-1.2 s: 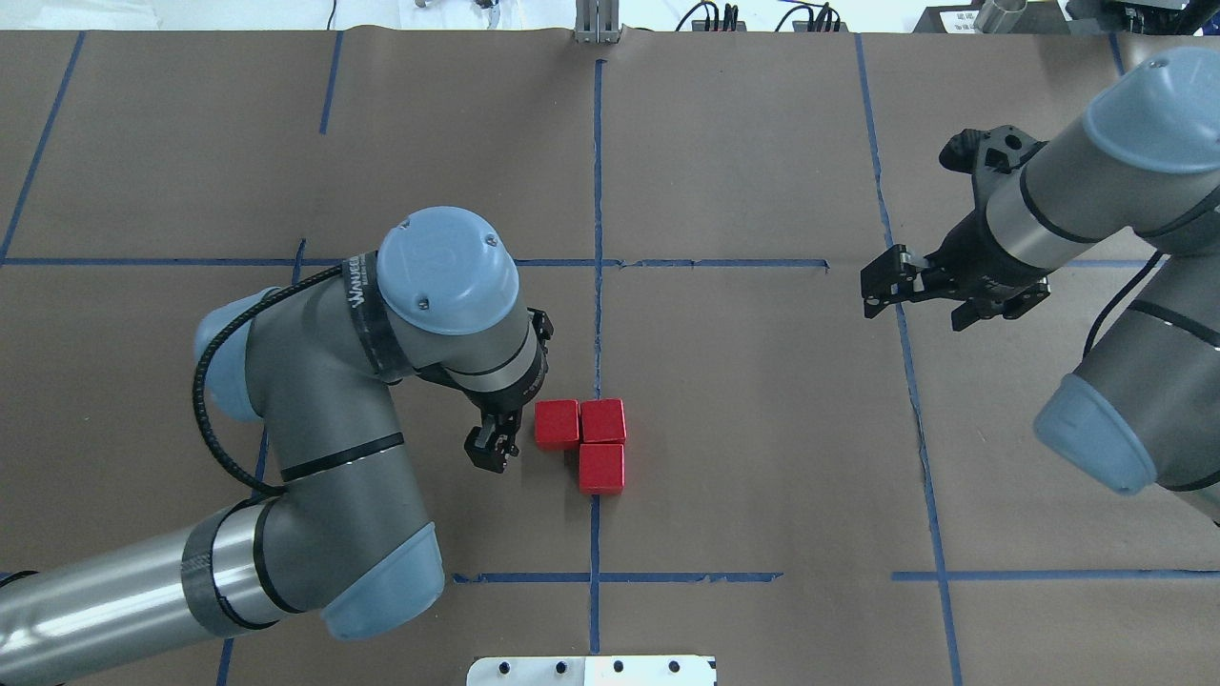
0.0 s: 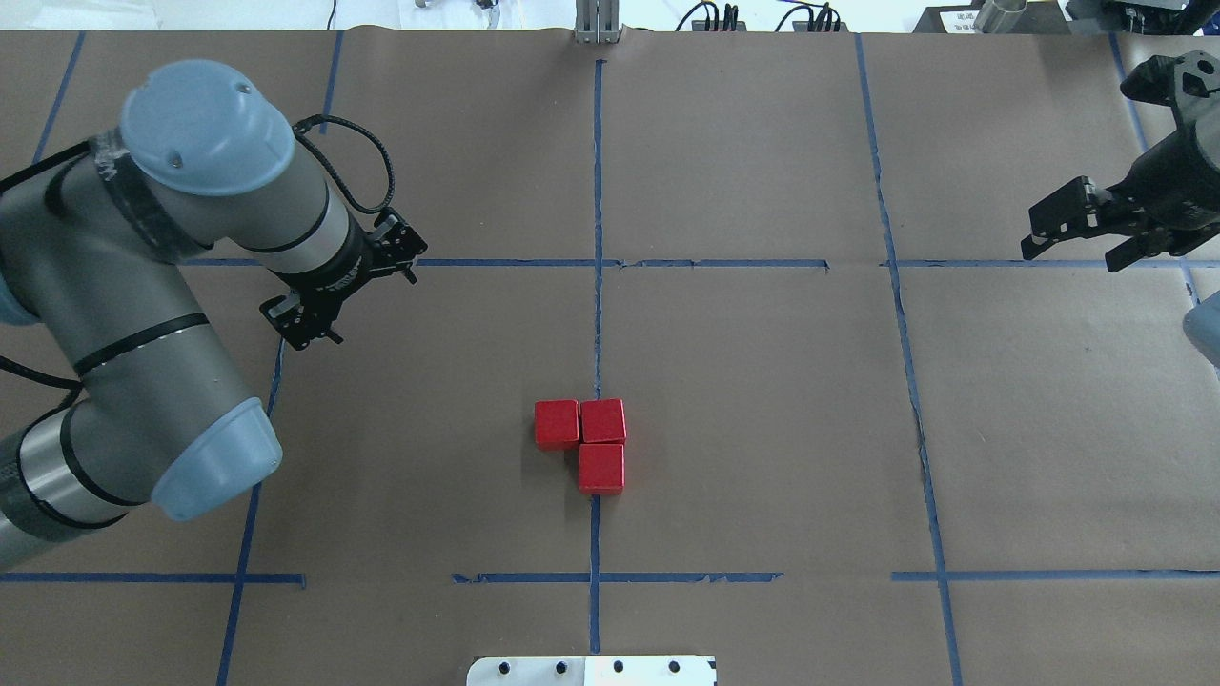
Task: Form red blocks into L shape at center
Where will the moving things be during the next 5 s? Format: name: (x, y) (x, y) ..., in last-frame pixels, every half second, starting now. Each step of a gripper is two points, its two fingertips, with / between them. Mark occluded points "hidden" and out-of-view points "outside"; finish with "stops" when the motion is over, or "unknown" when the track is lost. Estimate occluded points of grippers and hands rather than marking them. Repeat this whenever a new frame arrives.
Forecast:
robot's left gripper: (323, 329)/(392, 278) (217, 297)/(299, 263) (101, 266)/(192, 248) outside/(41, 219) outside outside outside outside outside outside outside
robot's right gripper: (1040, 253)/(1118, 264) (1105, 248)/(1182, 255) (1160, 237)/outside outside outside outside outside outside outside outside outside

